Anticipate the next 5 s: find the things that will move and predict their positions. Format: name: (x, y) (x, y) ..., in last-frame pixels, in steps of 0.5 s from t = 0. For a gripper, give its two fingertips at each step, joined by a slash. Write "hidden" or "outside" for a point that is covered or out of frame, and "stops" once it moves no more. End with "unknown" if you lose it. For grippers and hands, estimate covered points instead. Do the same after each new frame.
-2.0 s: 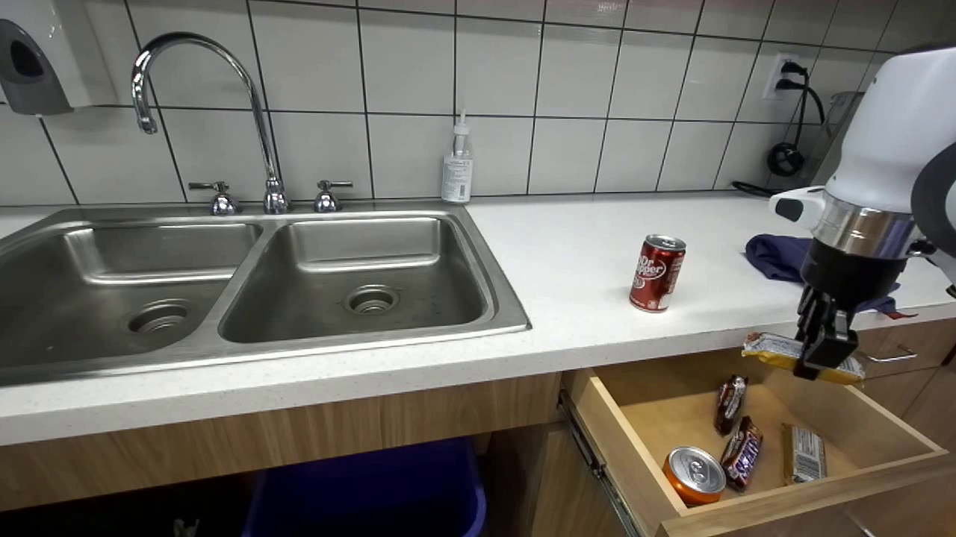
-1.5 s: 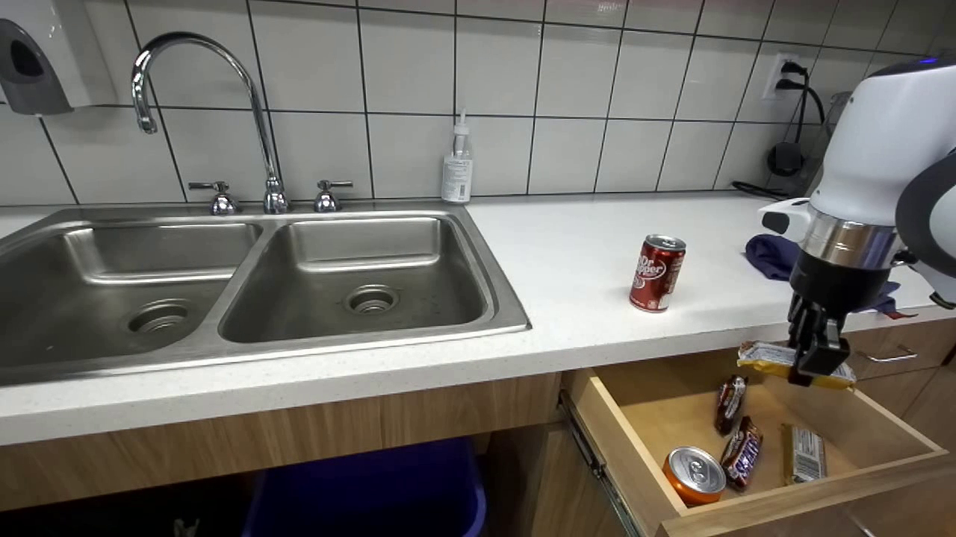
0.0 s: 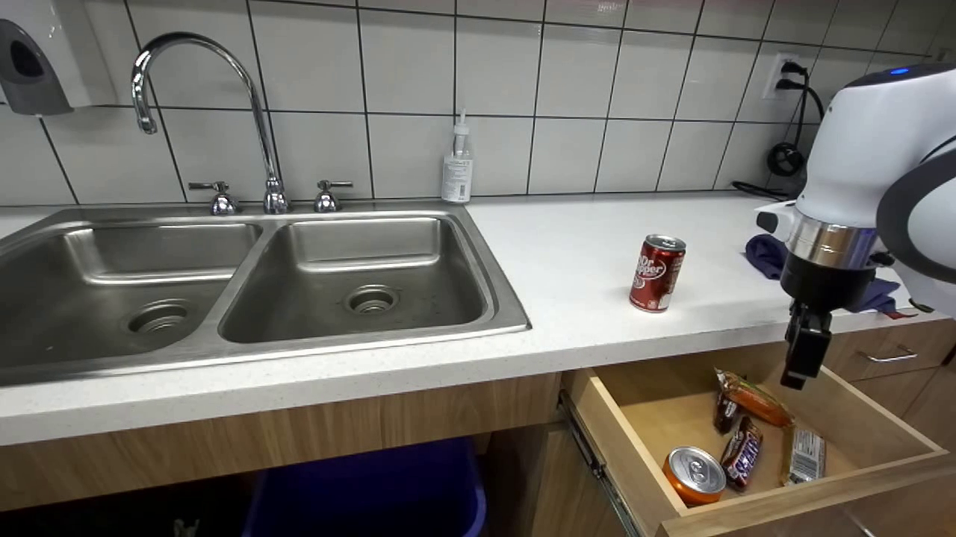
gripper: (790, 341)/(792, 385) (821, 353)/(805, 393) (863, 381)/(834, 418) (877, 404)/(834, 436) (891, 425)/(836, 452) (917, 453)/(858, 480) (940, 476)/(880, 506) (952, 483)/(890, 515) outside/(908, 531) outside/(910, 536) (934, 484)/(873, 512)

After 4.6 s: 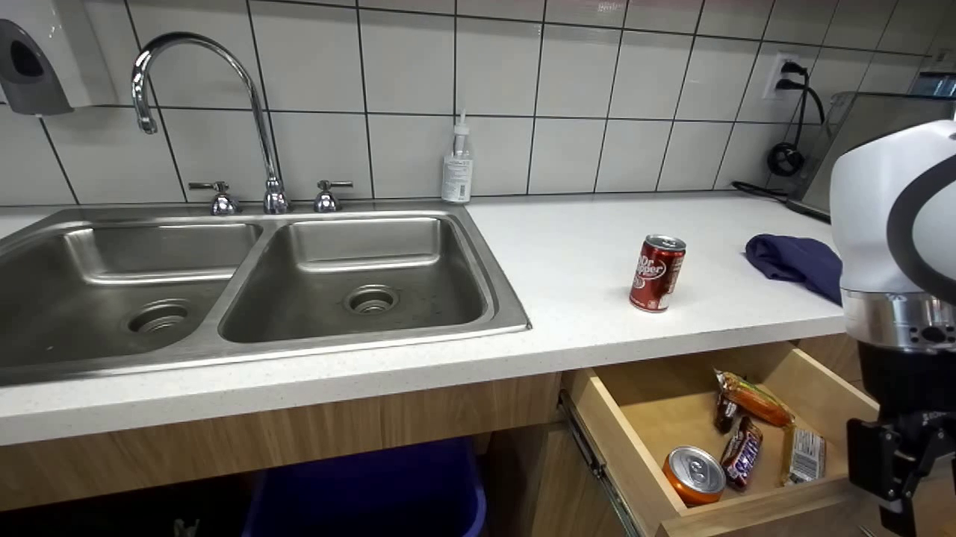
yellow-orange wrapped snack bar: (753, 398) (749, 395) (745, 392) (737, 384) (725, 373) (716, 365) (710, 361) (704, 357) (699, 355) hidden hidden
wooden drawer with metal handle: (759, 447) (756, 446) (753, 445) (746, 443) (734, 439) (725, 434) (718, 428) (713, 423) (707, 416) (702, 408) (697, 404)
orange soda can: (692, 480) (686, 473) (680, 465) (669, 451) (653, 430) (642, 415) (633, 404) (626, 395) (618, 385) (613, 377) (609, 373)
Snickers bar: (741, 453) (736, 448) (731, 442) (721, 431) (704, 414) (694, 402) (686, 394) (679, 386) (672, 378) (664, 371) (660, 367)
dark brown candy bar: (727, 407) (723, 403) (719, 399) (709, 390) (698, 378) (688, 370) hidden hidden hidden hidden hidden
silver wrapped snack bar: (804, 456) (798, 451) (792, 445) (779, 432) (761, 414) (748, 402) hidden hidden hidden hidden hidden
gripper: outside/(904, 533) (929, 482)/(869, 511) (917, 481)/(858, 508) (895, 462)/(837, 487) (865, 439)/(809, 461) (840, 421)/(786, 441) (824, 410)/(773, 429) (812, 403)/(763, 421) (802, 396)/(753, 413) (790, 386)/(742, 403) (780, 381)/(733, 397)

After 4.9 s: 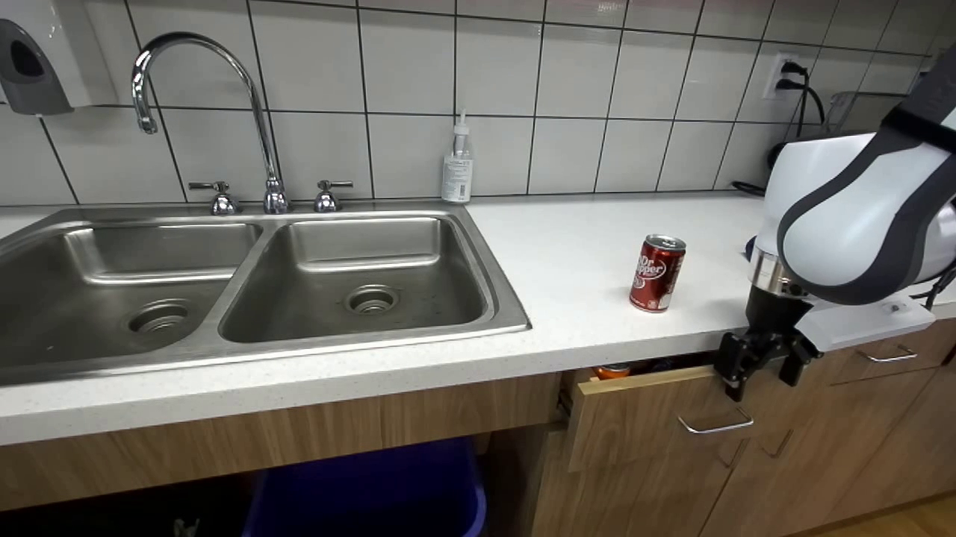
gripper: (783, 382)/(736, 398) (780, 382)/(733, 398) (780, 382)/(733, 398) (782, 379)/(737, 397) (785, 369)/(742, 388) (789, 355)/(746, 374) (799, 349)/(755, 369) (799, 328)/(753, 347) (793, 305)/(746, 322) (782, 281)/(732, 293) (765, 259)/(715, 267)

